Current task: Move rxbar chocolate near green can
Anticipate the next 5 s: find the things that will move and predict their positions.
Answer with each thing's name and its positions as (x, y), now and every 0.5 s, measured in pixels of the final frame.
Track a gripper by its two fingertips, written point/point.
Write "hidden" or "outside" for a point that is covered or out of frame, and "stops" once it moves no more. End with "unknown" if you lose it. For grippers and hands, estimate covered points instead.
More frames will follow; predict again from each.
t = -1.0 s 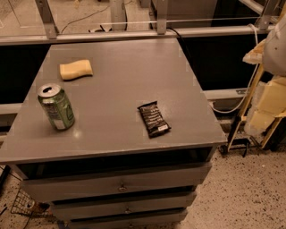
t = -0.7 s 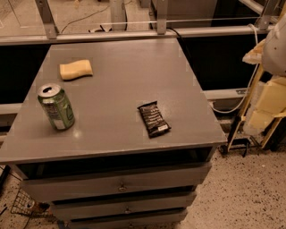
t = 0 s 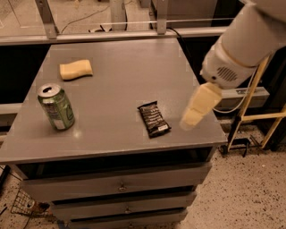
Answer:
black chocolate rxbar: (154, 119) (154, 119) (154, 119) (154, 119) (154, 119) (155, 119) (149, 105) (143, 90) (143, 89) (109, 93) (88, 98)
robot gripper with yellow fingers: (185, 127)/(201, 72) (146, 138)/(169, 88) (139, 139)/(161, 96) (138, 137)/(158, 101) (141, 133)/(156, 108) (145, 128)/(154, 114) (143, 112)/(149, 103) (139, 97)/(144, 89) (139, 96)/(144, 88) (108, 100)/(112, 90) (88, 105)/(90, 95)

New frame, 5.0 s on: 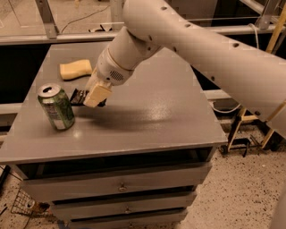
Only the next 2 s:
black chocolate rxbar: (88, 98) (85, 102) (84, 104) (84, 106) (88, 110)
robot gripper with yellow fingers: (88, 105)/(90, 95) (85, 109)/(87, 99) (83, 110)/(85, 100) (83, 114)/(85, 95) (85, 124)/(86, 78)

